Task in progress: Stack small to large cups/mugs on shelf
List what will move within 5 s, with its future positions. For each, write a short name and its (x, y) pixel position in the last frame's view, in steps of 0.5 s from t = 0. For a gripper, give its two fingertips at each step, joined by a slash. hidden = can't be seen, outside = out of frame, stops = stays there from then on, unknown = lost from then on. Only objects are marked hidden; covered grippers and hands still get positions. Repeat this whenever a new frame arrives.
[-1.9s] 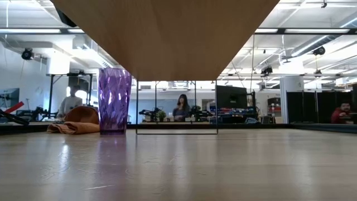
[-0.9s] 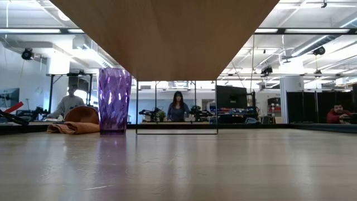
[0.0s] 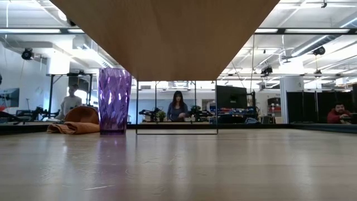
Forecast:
purple faceted plastic cup: (114, 101) (114, 101) (111, 97) (101, 87) (55, 10) hidden hidden hidden hidden hidden hidden
left gripper: outside (110, 68)/(114, 63) (107, 76)/(111, 73) (100, 73)/(104, 71) outside outside outside outside outside outside outside

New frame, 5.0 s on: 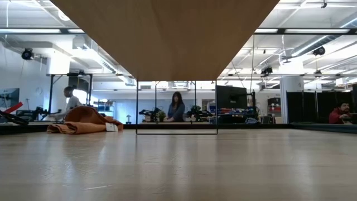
left gripper: outside outside outside outside outside (80, 36)/(72, 22) (91, 58)/(90, 47) (91, 62)/(92, 52) stops
right gripper: outside outside outside outside outside outside (293, 34)/(295, 30) (291, 49)/(293, 45) stops

